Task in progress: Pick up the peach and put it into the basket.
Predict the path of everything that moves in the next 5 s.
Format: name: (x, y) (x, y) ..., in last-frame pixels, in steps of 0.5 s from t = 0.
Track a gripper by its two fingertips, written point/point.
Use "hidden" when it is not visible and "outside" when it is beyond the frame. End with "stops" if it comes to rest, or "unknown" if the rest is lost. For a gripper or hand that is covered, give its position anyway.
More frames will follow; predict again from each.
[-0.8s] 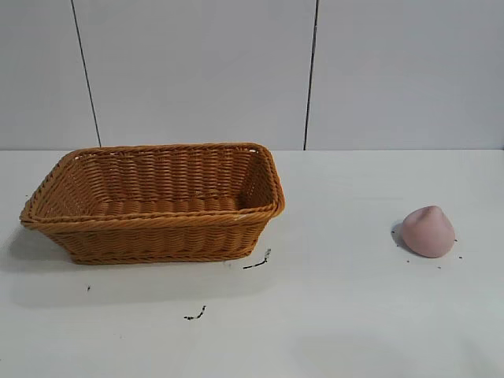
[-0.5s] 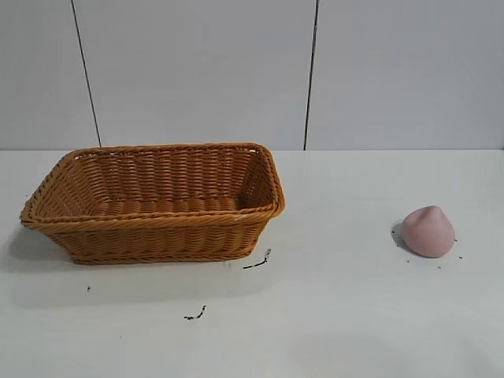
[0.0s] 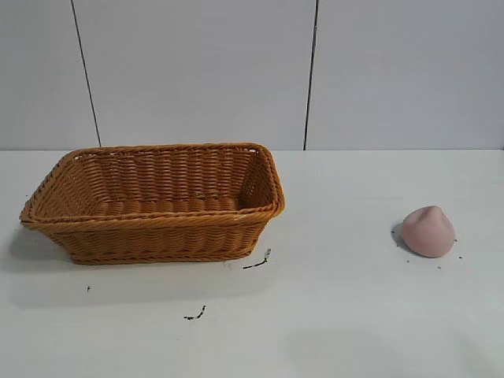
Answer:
pink peach: (428, 232) (428, 232) (428, 232) (429, 226) (431, 212) (433, 199) (416, 155) (373, 67) (274, 131) (194, 190) (195, 202)
black robot gripper: outside outside outside (410, 176)/(479, 173) (417, 185)/(465, 178) (424, 194)/(451, 184) (410, 164)/(425, 152) (365, 75)/(381, 63) (269, 141)/(281, 128) (185, 198)/(205, 184) (163, 176)/(229, 161)

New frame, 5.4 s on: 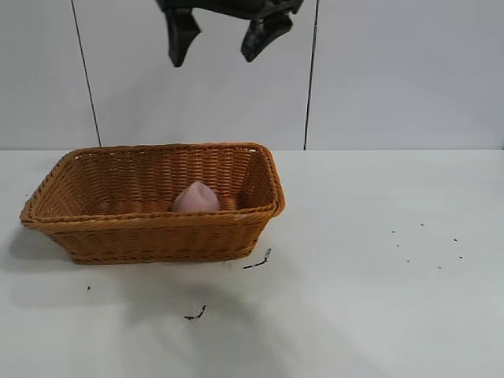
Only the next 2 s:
black robot gripper: (176, 66)/(249, 61) (324, 67)/(394, 66) outside outside outside

